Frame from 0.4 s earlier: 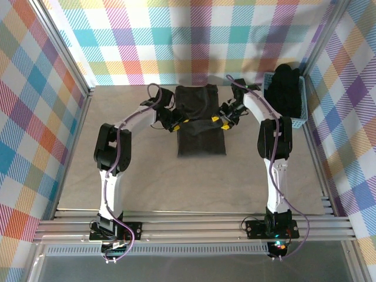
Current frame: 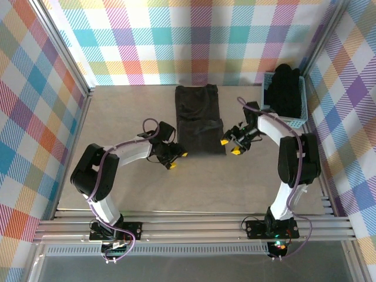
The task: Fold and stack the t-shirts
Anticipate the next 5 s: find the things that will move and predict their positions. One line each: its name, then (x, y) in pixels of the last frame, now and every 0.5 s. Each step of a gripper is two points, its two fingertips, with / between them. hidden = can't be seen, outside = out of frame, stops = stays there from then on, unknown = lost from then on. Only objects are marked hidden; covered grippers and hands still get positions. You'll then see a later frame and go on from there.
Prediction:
dark grey t-shirt: (200, 121) (199, 114) (197, 108) (196, 102) (198, 138) (199, 146) (199, 136) (198, 130) (198, 129) (198, 128) (177, 119)
robot's left gripper: (175, 163)/(184, 155) (180, 158)/(183, 154) (184, 149)/(185, 148) (180, 118)/(180, 117) (174, 185)/(175, 185) (176, 162)/(177, 161) (182, 110)/(184, 107) (182, 143)/(189, 131) (202, 156)/(206, 141) (214, 146)/(215, 137) (180, 129)/(180, 128)
robot's right gripper: (223, 144)/(231, 151) (220, 149)/(226, 156) (220, 144)/(220, 144) (220, 110)/(221, 110) (219, 175)/(219, 176) (220, 159)/(220, 159) (215, 112)/(218, 118) (218, 110)/(228, 119) (223, 136)/(230, 143) stops

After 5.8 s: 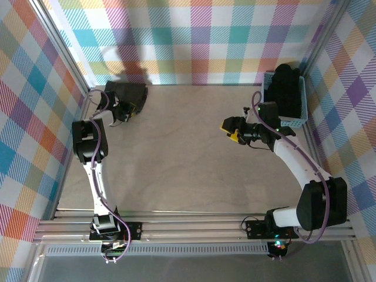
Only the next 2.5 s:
robot's left gripper: (134, 110)/(135, 108) (135, 109)/(136, 107) (124, 115)/(133, 99) (96, 156)/(116, 146) (110, 145)/(130, 140) (114, 145)/(134, 141)
robot's right gripper: (221, 127)/(228, 134) (221, 118)/(227, 125) (225, 109)/(236, 120) (251, 145)/(272, 151) (255, 139)/(274, 142) (251, 138)/(270, 139)

